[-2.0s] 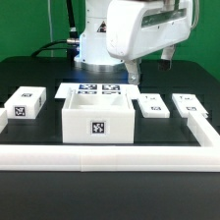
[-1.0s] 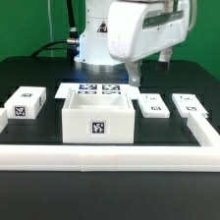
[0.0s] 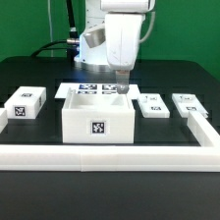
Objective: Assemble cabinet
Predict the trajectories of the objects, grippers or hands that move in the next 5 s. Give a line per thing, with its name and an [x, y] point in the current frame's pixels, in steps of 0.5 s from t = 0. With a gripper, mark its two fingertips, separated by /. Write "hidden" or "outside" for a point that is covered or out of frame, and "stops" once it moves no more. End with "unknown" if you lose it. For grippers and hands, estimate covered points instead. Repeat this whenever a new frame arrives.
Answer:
white cabinet body: [98, 115] [98, 115] [98, 115] [98, 115] [98, 115] [99, 115] [99, 115] [96, 113] [97, 114] [112, 124] [130, 126]
gripper: [123, 91]/[126, 80] [122, 91]/[119, 79] [115, 91]/[114, 78] [114, 92]/[112, 79] [113, 99]/[112, 86] [114, 106]/[113, 93] [113, 102]/[113, 96] [113, 99]/[113, 99] [113, 100]/[113, 100] [128, 108]/[128, 107] [132, 109]/[132, 109]

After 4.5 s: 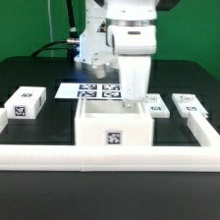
white cabinet body: [112, 124] [130, 126] [148, 127] [164, 128] [167, 129] [169, 130] stops
gripper: [128, 108]/[128, 107] [132, 109]/[132, 109] [152, 111]/[151, 110] [176, 113]/[176, 112] [178, 114]/[177, 113] [180, 120]/[173, 108] [181, 122]/[171, 106] [182, 96]/[176, 84] [183, 91]/[178, 80] [188, 95]/[182, 82] [190, 106]/[184, 92]

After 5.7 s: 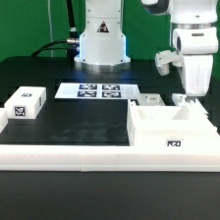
white cabinet door panel: [189, 106] [191, 109] [191, 109] [183, 102] [176, 95] [172, 92] [171, 93] stops
gripper: [191, 106]/[187, 97] [189, 102]/[188, 101] [189, 101]/[188, 100] [181, 84]/[181, 83] [172, 84]/[172, 83] [170, 84]/[170, 83] [170, 85]/[170, 84] [169, 86]/[169, 85] [169, 86]/[169, 85] [169, 86]/[168, 85] [168, 85]/[168, 84]

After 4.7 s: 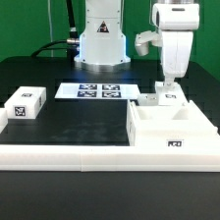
white cabinet door panel: [170, 94] [170, 93] [169, 93] [170, 93] [172, 96] [174, 99] [175, 102] [176, 105] [178, 109] [179, 113] [180, 115]
gripper: [169, 86]/[168, 85] [168, 85]/[168, 84] [168, 85]/[167, 84] [169, 85]/[168, 84] [169, 88]/[169, 87] [171, 90]/[170, 89] [172, 93]/[172, 92] [174, 96]/[173, 95] [175, 99]/[174, 97] [177, 104]/[176, 103] [177, 106]/[177, 105]

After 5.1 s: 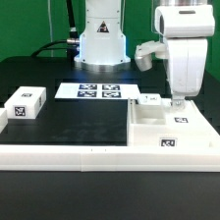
gripper: [177, 106]/[176, 105] [178, 110]/[175, 102] [178, 107]/[174, 93] [172, 89]/[169, 77] [170, 90]/[168, 79] [159, 92]/[157, 80] [156, 94]/[155, 81] [155, 99]/[154, 86] [155, 106]/[154, 93] [152, 110]/[152, 97] [153, 106]/[153, 102]

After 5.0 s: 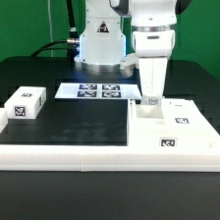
white cabinet body: [166, 128] [166, 128] [166, 129] [165, 129] [165, 130] [165, 130] [165, 130] [166, 130] [168, 130] stops
white cabinet door panel: [181, 115] [181, 115] [181, 115] [180, 115] [180, 115] [180, 115] [180, 115] [181, 116] [184, 116] [186, 116] [186, 116]
white cabinet door panel: [153, 108] [153, 108] [151, 101] [150, 94] [147, 91] [143, 92] [141, 93] [141, 94] [145, 95] [147, 96] [147, 96]
gripper: [153, 106]/[153, 102] [153, 105]/[153, 104] [153, 98]/[153, 97] [152, 88]/[152, 87] [147, 86]/[147, 85] [143, 87]/[144, 86] [142, 87]/[142, 86] [143, 89]/[144, 88] [146, 91]/[146, 90] stops

